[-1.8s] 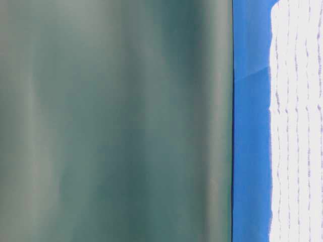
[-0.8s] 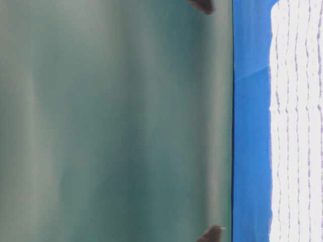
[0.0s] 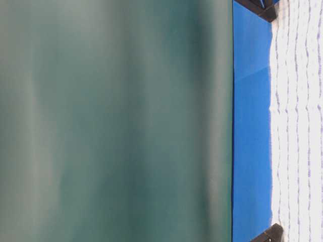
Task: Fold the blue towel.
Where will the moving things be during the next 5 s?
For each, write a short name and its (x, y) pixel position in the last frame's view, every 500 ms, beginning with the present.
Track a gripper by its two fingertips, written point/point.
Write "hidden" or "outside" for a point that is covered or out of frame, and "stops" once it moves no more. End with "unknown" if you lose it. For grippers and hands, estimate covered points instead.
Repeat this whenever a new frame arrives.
white towel with blue stripes: (300, 121) (298, 122) (296, 122) (292, 121) (297, 123) (316, 144) (320, 126) (320, 126) (320, 126) (319, 121) (319, 114)
left gripper: (283, 230)/(277, 224) (272, 229)/(267, 225) (261, 228)/(257, 225) (267, 233)/(263, 229) outside outside outside outside (280, 241)/(276, 240) (300, 241)/(294, 240) (319, 241)/(314, 240)
right gripper: (276, 18)/(271, 22) (266, 19)/(261, 22) (256, 20)/(252, 23) (260, 13)/(255, 17) outside outside outside outside outside (322, 2)/(309, 3) (322, 2)/(316, 3)

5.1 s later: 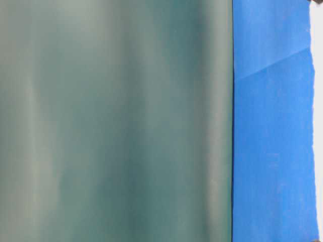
white towel with blue stripes: (318, 113) (309, 118) (296, 119) (288, 111) (278, 118) (276, 85) (268, 31) (277, 43) (285, 74) (291, 97) (293, 105)
left gripper: (319, 241)/(315, 240) (292, 241)/(289, 241) (259, 241)/(257, 241) (267, 235)/(261, 229) (249, 155)/(244, 149) (228, 59)/(223, 54) (213, 1)/(207, 1) (256, 5)/(250, 1) (280, 54)/(274, 50) (282, 96)/(275, 91) (249, 126)/(242, 120)
right gripper: (322, 2)/(318, 3) outside outside (230, 21)/(225, 25) (199, 65)/(195, 68) (179, 84)/(175, 87) (179, 63)/(175, 66) (197, 82)/(193, 85) (207, 101)/(203, 104) (209, 108)/(204, 111) (199, 95)/(194, 99)

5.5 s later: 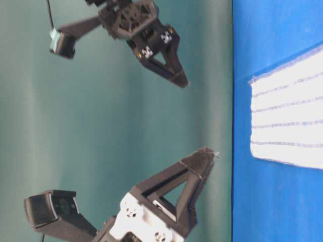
white towel with blue stripes: (295, 113) (295, 113) (295, 113) (295, 113) (295, 114) (294, 114) (293, 114) (287, 113) (291, 111) (299, 108) (308, 104)
left gripper: (217, 155)/(209, 149) (202, 153)/(196, 148) (208, 150)/(201, 148) (235, 146)/(229, 145) (255, 144)/(250, 141) (259, 144)/(256, 140) (257, 144)/(254, 140) (246, 142)/(243, 139) (263, 140)/(259, 137) (296, 141)/(291, 138) (317, 152)/(315, 148)
right gripper: (189, 83)/(183, 87) (191, 67)/(185, 71) (209, 68)/(204, 72) (238, 82)/(233, 85) (260, 87)/(256, 90) (260, 88)/(256, 91) (257, 86)/(253, 90) (248, 83)/(244, 87) (258, 73)/(254, 77) (282, 59)/(277, 63) (313, 43)/(308, 47)

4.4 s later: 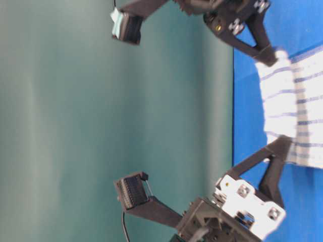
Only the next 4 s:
white towel with blue stripes: (298, 108) (306, 105) (311, 103) (311, 107) stops
left gripper: (293, 139)/(287, 136) (313, 150)/(310, 147) (322, 155)/(322, 152) (322, 160)/(322, 149) (322, 160)/(307, 152) (249, 210)/(237, 205) (204, 240)/(195, 236) outside outside
right gripper: (276, 62)/(271, 66) (307, 46)/(303, 50) (322, 38)/(319, 42) (322, 30)/(315, 37) (304, 34)/(279, 40) outside outside outside outside

